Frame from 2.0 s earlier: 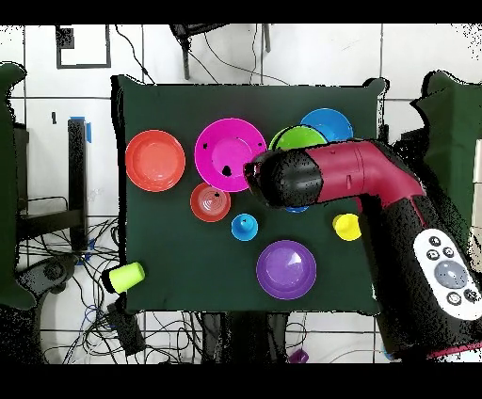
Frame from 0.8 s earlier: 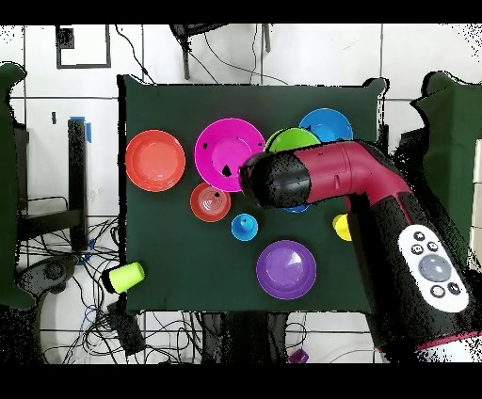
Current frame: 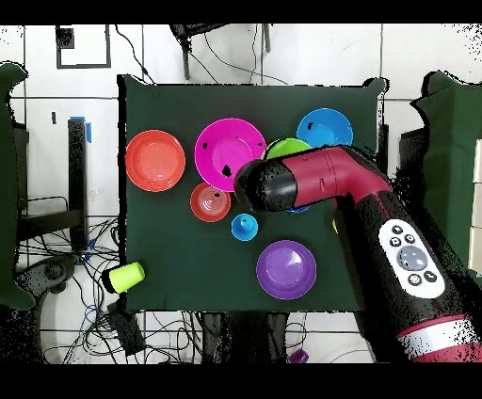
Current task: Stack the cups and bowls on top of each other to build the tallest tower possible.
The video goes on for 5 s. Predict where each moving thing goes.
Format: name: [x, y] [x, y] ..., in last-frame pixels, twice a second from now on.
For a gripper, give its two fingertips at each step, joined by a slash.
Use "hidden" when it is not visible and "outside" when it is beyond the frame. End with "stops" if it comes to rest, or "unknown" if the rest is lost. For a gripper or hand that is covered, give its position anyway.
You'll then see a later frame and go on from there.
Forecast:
green bowl: [288, 165] [303, 166] [304, 167] [301, 172] [309, 172] [314, 170] [313, 174] [313, 179] [313, 184] [316, 194] [317, 200]
gripper: [266, 178]/[266, 178] [277, 177]/[277, 177] [277, 178]/[277, 178] [272, 185]/[272, 185] [285, 181]/[285, 181] [288, 177]/[288, 177] [287, 183]/[287, 183] [287, 187]/[287, 187] [288, 194]/[288, 194] [289, 203]/[289, 203] [290, 209]/[290, 209]

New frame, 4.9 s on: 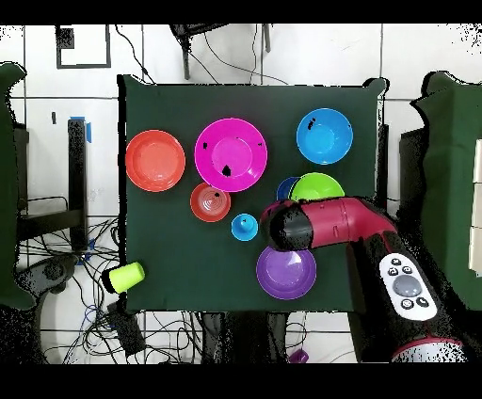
green bowl: [318, 199] [310, 202] [306, 199] [309, 202] [308, 206] [308, 206] [307, 206] [305, 203] [298, 199] [292, 199] [293, 199]
gripper: [291, 208]/[291, 208] [283, 210]/[283, 210] [280, 208]/[280, 208] [283, 211]/[283, 211] [282, 212]/[282, 212] [282, 212]/[282, 212] [281, 210]/[281, 210] [279, 209]/[279, 209] [272, 207]/[272, 207] [267, 209]/[267, 209] [269, 210]/[269, 210]

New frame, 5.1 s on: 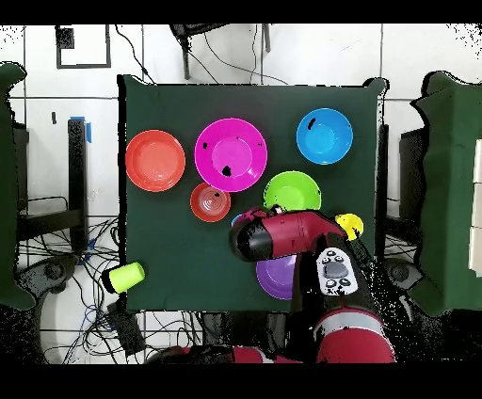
gripper: [267, 210]/[271, 209] [264, 215]/[278, 212] [265, 218]/[278, 214] [273, 210]/[287, 207] [275, 202]/[289, 199] [272, 200]/[286, 197] [269, 198]/[284, 195] stops

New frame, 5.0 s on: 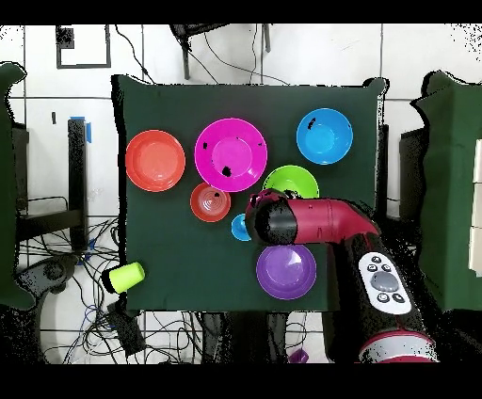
gripper: [268, 196]/[283, 194] [262, 195]/[277, 193] [257, 196]/[272, 195] [245, 194]/[261, 192] [216, 195]/[232, 192] [202, 197]/[217, 194] [196, 190]/[210, 187] [190, 189]/[204, 186] [189, 185]/[203, 181] [184, 185]/[198, 181] [176, 185]/[190, 182]

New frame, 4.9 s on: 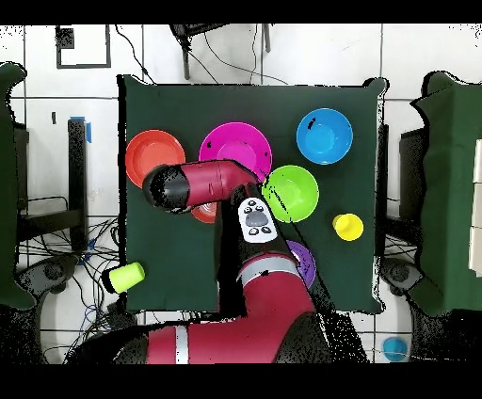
large red-orange bowl: [155, 160] [155, 160] [155, 160] [155, 160] [156, 168] [155, 171] [153, 170] [151, 163] stops
gripper: [177, 185]/[191, 181] [173, 187]/[187, 185] [171, 182]/[186, 183] [164, 183]/[178, 187] [162, 192]/[174, 199] [168, 194]/[180, 201] [167, 192]/[179, 199] [166, 187]/[178, 195] [166, 184]/[178, 192] [163, 183]/[174, 191] [158, 185]/[169, 193]

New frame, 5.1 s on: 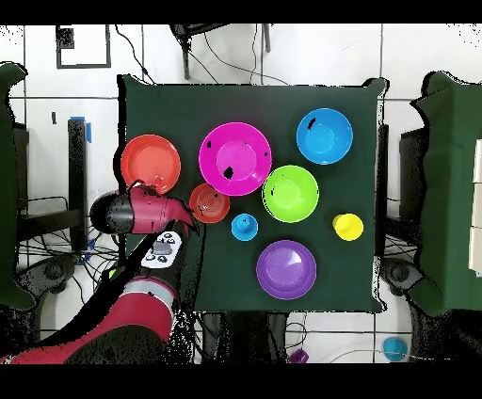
large red-orange bowl: [151, 165] [146, 160] [143, 157] [136, 155] [144, 153] [162, 149] [175, 146] [181, 147] [180, 158] [188, 152] [198, 137]
gripper: [158, 187]/[164, 191] [159, 181]/[162, 183] [159, 178]/[161, 180] [156, 171]/[156, 171] [167, 173]/[167, 173] [183, 170]/[183, 170] [199, 168]/[199, 168] [204, 171]/[204, 171] [209, 173]/[209, 173] [222, 162]/[222, 162] [232, 147]/[232, 147]

